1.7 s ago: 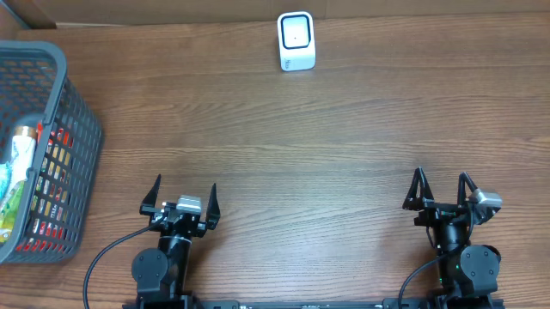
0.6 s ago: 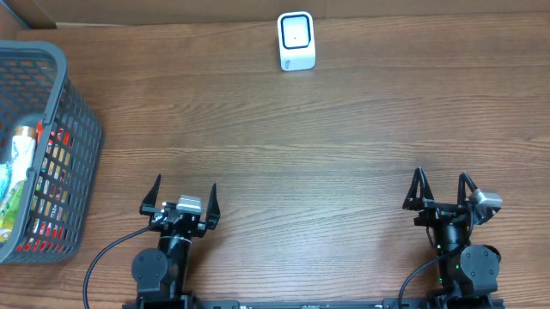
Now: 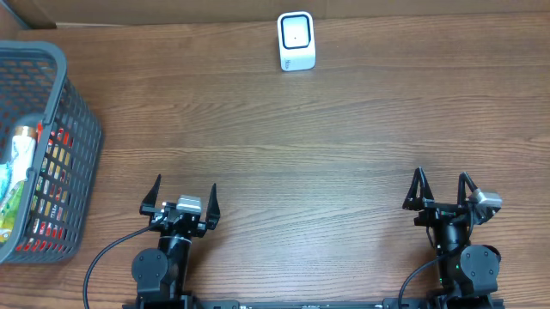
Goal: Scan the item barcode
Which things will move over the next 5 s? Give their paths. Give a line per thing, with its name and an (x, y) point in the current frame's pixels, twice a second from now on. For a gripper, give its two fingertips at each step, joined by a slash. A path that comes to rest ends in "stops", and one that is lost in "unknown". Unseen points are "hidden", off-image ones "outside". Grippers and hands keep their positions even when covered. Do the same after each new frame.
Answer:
robot's left gripper: (164, 177)/(211, 187) (164, 177)/(211, 187) (164, 177)/(211, 187) (164, 177)/(210, 187) (163, 177)/(209, 186) (162, 178)/(209, 184) (159, 175)/(207, 180) (155, 153)/(208, 164) (158, 110)/(209, 119) (157, 87)/(207, 90) (152, 79)/(202, 79)
robot's right gripper: (418, 169)/(460, 173) (418, 169)/(460, 173) (419, 169)/(461, 173) (419, 169)/(461, 173) (418, 169)/(460, 173) (410, 172)/(451, 173) (410, 177)/(452, 177) (427, 171)/(475, 168) (408, 151)/(453, 149) (390, 131)/(433, 138) (374, 134)/(413, 143)

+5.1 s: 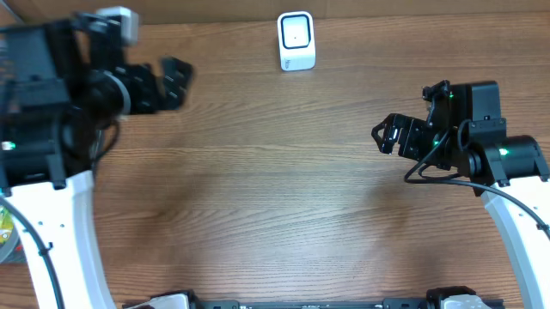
orange spaghetti packet: hidden (49, 187) (49, 187) (49, 187) hidden hidden (32, 145) (14, 98) (83, 63) (229, 79) (288, 137)
robot's left gripper: (127, 72)/(179, 65) outside outside/(15, 132) (27, 176)/(58, 147) (46, 183)/(73, 164) (51, 170)/(52, 169) (12, 118)/(13, 117) outside (58, 19)/(58, 18) (224, 61)/(224, 61) (292, 116)/(292, 116)

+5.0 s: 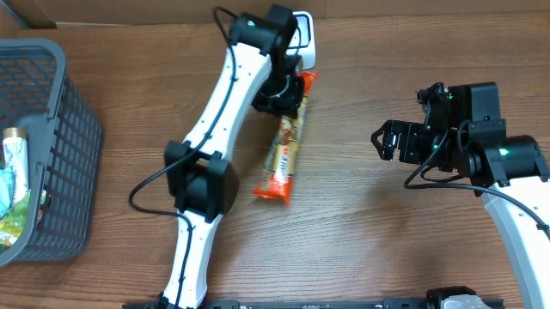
orange spaghetti packet: (288, 137) (315, 150) (322, 155) stops
robot's left gripper: (292, 116)/(292, 116) (317, 133)/(317, 133) (308, 133)/(330, 126) (268, 68)/(301, 66) (67, 52)/(107, 32) (29, 95)/(59, 69) (9, 121)/(35, 91) outside/(1, 135) outside/(4, 158) outside/(3, 166) outside

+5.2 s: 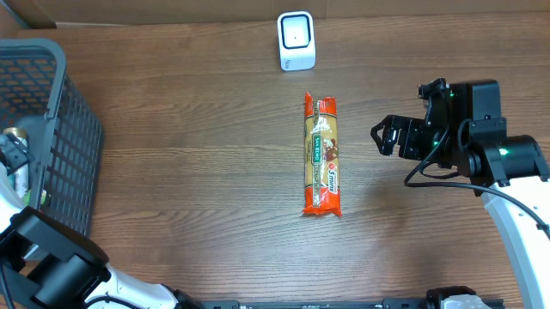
teal wipes packet: (4, 190) (4, 190) hidden hidden (4, 96) (41, 75) (214, 105) (253, 126) (266, 141) (279, 155) (279, 155)
white tube with gold cap: (16, 168) (16, 168) (20, 163) (23, 158) stops
green and yellow pouch: (15, 218) (15, 218) hidden hidden hidden (25, 224) stops
robot's left gripper: outside/(18, 155) outside/(20, 184) (16, 201)/(22, 198) (36, 181)/(36, 181) (1, 121)/(2, 121) (53, 91)/(53, 91) (225, 126)/(225, 126) (258, 142)/(258, 142) (264, 152)/(272, 150) (251, 128)/(279, 123) (72, 95)/(114, 63)

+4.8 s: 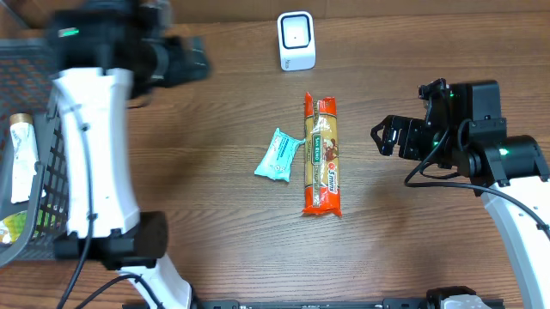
white tube with gold cap: (23, 158) (23, 158) (23, 158) (23, 158) (23, 159) (22, 161) (41, 141) (86, 90) (135, 59) (196, 107) (256, 154)
robot's left gripper: (156, 84)/(203, 67) outside/(21, 91) outside/(16, 109) (5, 173)/(39, 149) (22, 178)/(46, 162) (36, 170)/(36, 170) (19, 146)/(19, 145) outside (159, 84)/(159, 84) (240, 152)/(241, 152) (239, 155)/(256, 153)

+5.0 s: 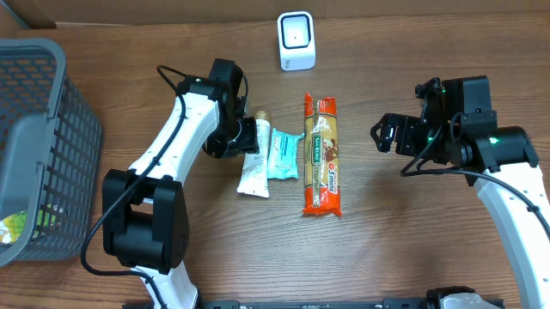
green and yellow pouch: (25, 224) hidden hidden (25, 224) hidden hidden hidden hidden hidden (143, 33) (209, 87)
robot's left gripper: (239, 155)/(256, 153) (194, 81)/(214, 76) (41, 116)/(59, 99) outside (21, 230)/(27, 196) (38, 245)/(44, 203) (45, 243)/(52, 207) (52, 217)/(52, 216) outside (105, 47)/(107, 46) (215, 105)/(217, 105)

